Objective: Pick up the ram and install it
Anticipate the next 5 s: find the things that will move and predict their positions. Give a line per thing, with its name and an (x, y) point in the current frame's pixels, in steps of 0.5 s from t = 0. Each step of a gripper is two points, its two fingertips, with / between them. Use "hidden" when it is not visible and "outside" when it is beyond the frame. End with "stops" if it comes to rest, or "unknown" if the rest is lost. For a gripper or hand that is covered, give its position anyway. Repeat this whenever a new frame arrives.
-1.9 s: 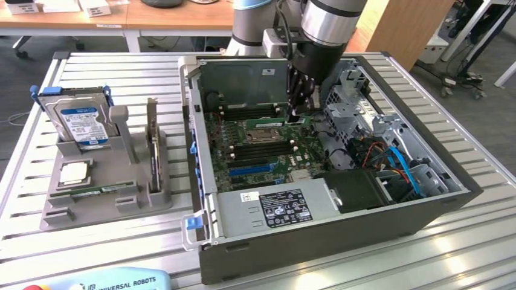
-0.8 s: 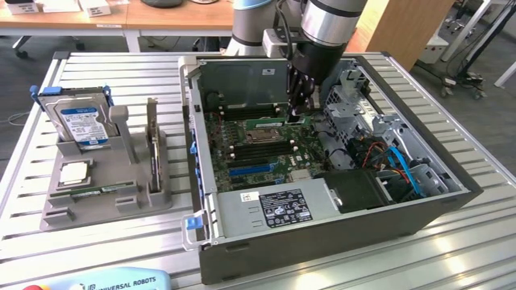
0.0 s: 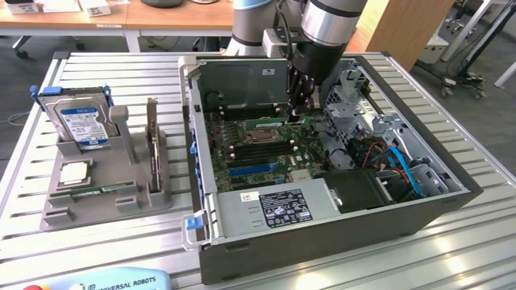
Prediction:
green RAM stick: (278, 123) (278, 125) (277, 127) (277, 129) (276, 131) (275, 133) (274, 133) (272, 133) stops
gripper: (291, 120)/(291, 120) (290, 122)/(291, 122) (290, 124)/(290, 124) (289, 125)/(289, 126) (289, 128)/(289, 128) (288, 129)/(288, 130) (288, 130)/(288, 130) (284, 130)/(284, 131) stops

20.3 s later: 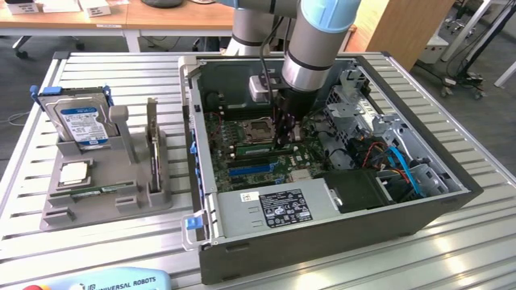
gripper: (277, 146)/(277, 147) (277, 146)/(277, 147) (277, 145)/(278, 148) (277, 145)/(278, 148) (277, 143)/(278, 146) (278, 140)/(279, 144) (279, 138)/(280, 141) (279, 135)/(280, 138) (280, 133)/(281, 136) (281, 130)/(282, 133) (282, 127)/(283, 130)

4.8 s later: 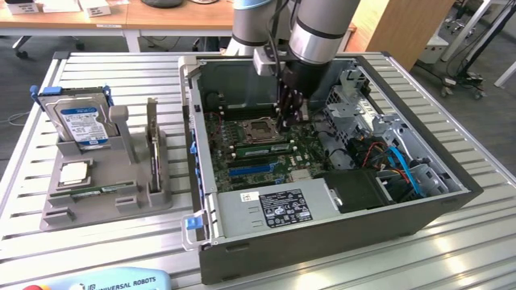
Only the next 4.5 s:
gripper: (282, 128)/(283, 131) (282, 125)/(283, 129) (282, 125)/(283, 128) (282, 125)/(283, 128) (282, 126)/(283, 128) (283, 127)/(283, 127) (283, 127)/(283, 127) (286, 126)/(286, 127) (289, 126)/(289, 126) (293, 126)/(293, 126)

